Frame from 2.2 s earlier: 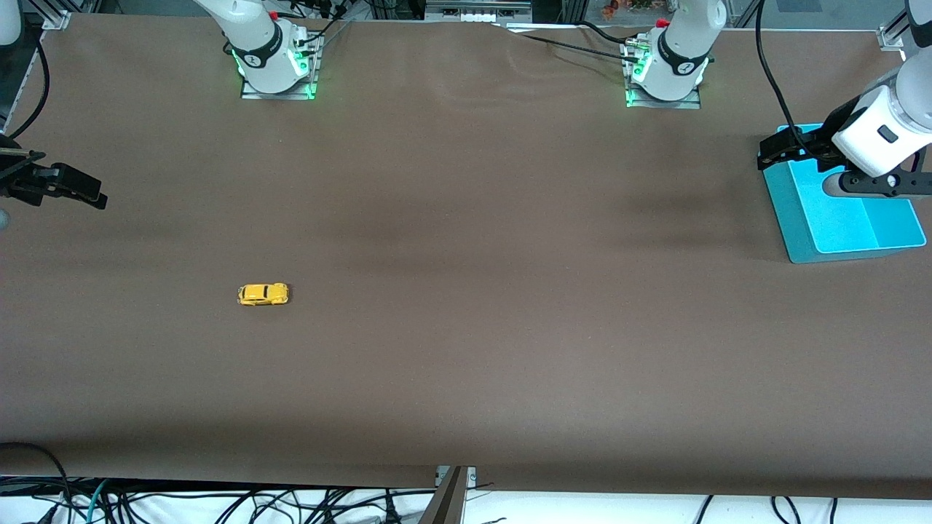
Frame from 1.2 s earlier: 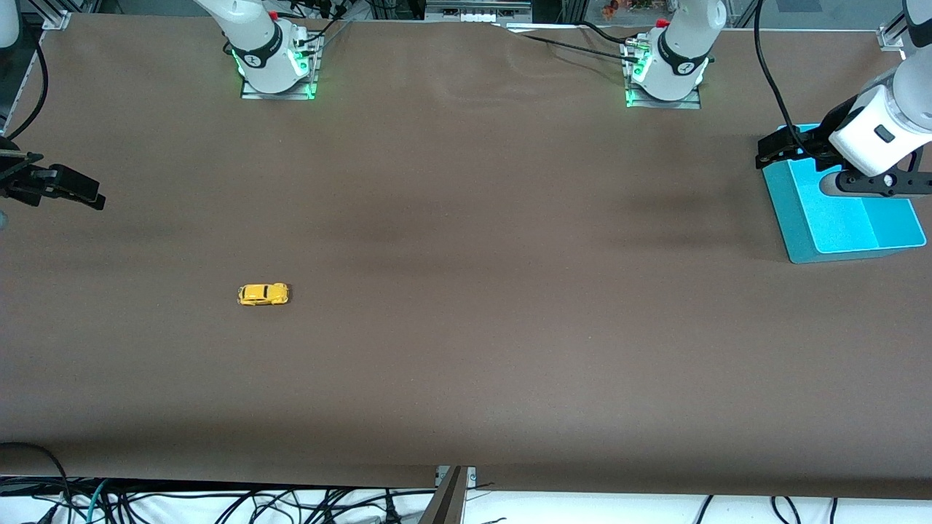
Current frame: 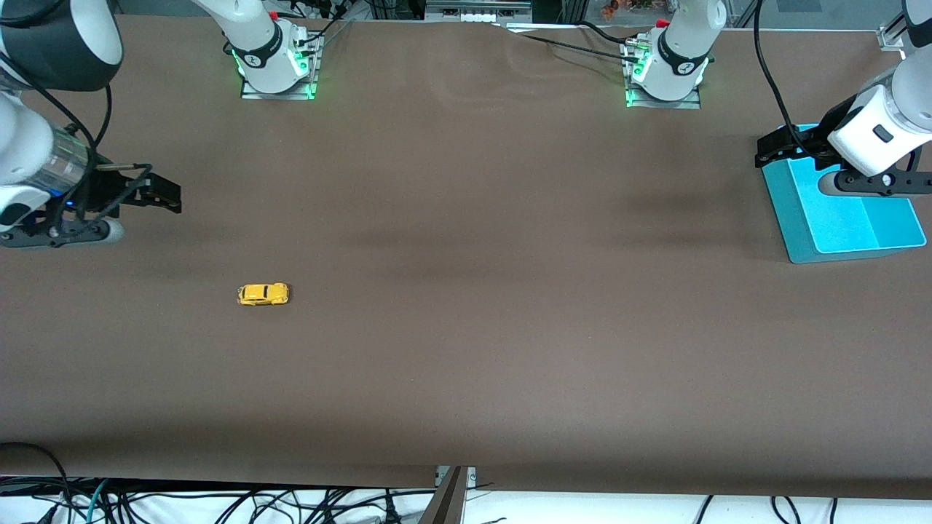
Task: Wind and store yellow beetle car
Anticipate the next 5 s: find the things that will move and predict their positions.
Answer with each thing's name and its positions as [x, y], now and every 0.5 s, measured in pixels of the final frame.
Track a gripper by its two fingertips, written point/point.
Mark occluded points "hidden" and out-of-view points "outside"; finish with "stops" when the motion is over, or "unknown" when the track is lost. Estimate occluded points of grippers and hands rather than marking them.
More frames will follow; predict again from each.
yellow beetle toy car: [264, 294] [264, 294] [264, 294] [264, 294] [264, 294] [264, 294] [265, 293] [270, 288] [275, 284] [247, 284] [210, 284]
robot's right gripper: [121, 211]/[177, 207] [162, 228]/[209, 209] [192, 264]/[222, 229] [226, 289]/[241, 251] [241, 303]/[248, 267] [248, 309]/[253, 274] [253, 302]/[255, 284] [258, 295]/[260, 279] [264, 290]/[267, 274] [233, 291]/[235, 275] [196, 291]/[198, 276]

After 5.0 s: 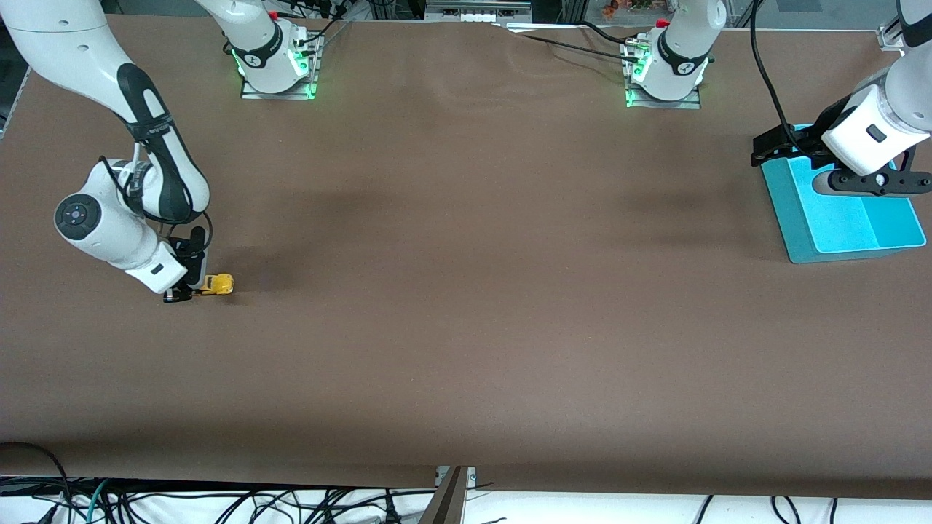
yellow beetle toy car: [208, 284] [269, 281] [339, 278] [539, 269] [695, 260] [766, 255] stops
robot's right gripper: [196, 291]/[198, 276] [192, 296]/[195, 273] [184, 309]/[189, 273] [176, 318]/[185, 280] [170, 320]/[190, 282] [158, 310]/[189, 275] [143, 295]/[186, 271] [136, 257]/[186, 248] [116, 233]/[169, 229] [85, 227]/[143, 225] [60, 212]/[121, 212]

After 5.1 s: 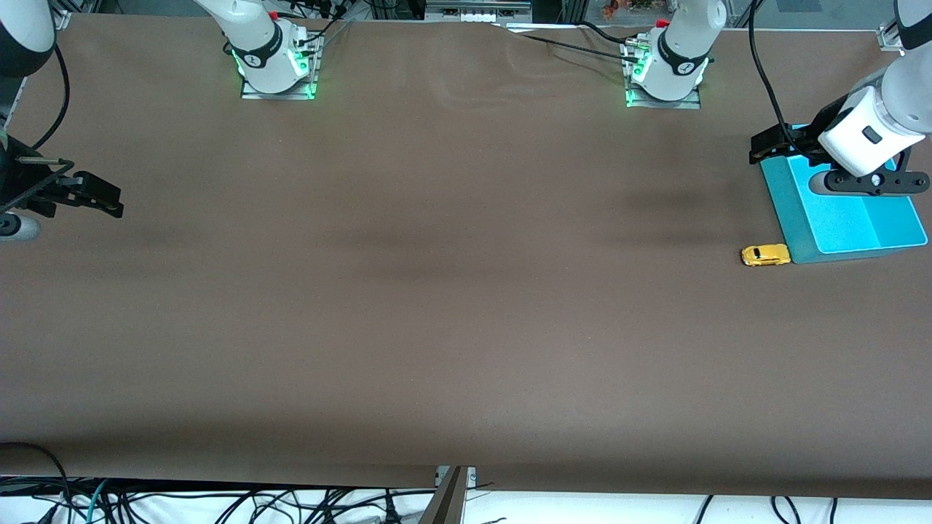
yellow beetle toy car: [766, 255] [766, 255] [766, 255] [766, 255] [766, 255] [766, 255] [766, 255] [766, 255] [771, 251] [798, 230] [851, 187]
robot's left gripper: [754, 158]/[808, 159] [753, 158]/[807, 159] [759, 171]/[811, 173] [752, 189]/[790, 205] [754, 192]/[784, 219] [770, 226]/[786, 261] [763, 239]/[775, 274] [762, 235]/[772, 269] [768, 244]/[773, 260] [793, 226]/[797, 245] [858, 174]/[862, 194]

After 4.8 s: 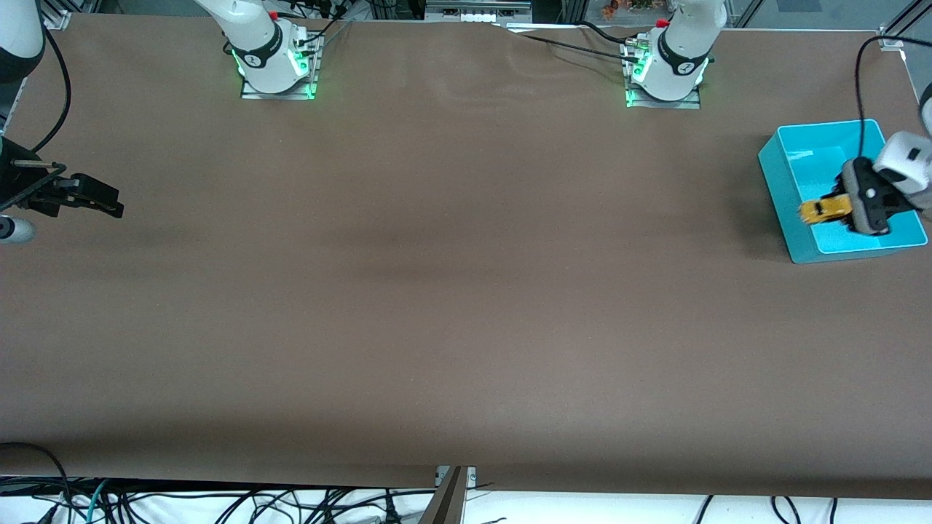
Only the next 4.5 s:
yellow beetle toy car: [826, 210] [844, 173] [821, 160] [816, 160] [811, 160] [810, 160] [810, 160] hidden hidden hidden
robot's left gripper: [827, 199]/[833, 218] [851, 163]/[855, 181] [814, 147]/[817, 163] [806, 151]/[810, 167] [841, 140]/[849, 176] [890, 164]/[906, 205] [856, 181]/[893, 218] [813, 179]/[866, 196] [776, 182]/[830, 182] [772, 184]/[826, 179]

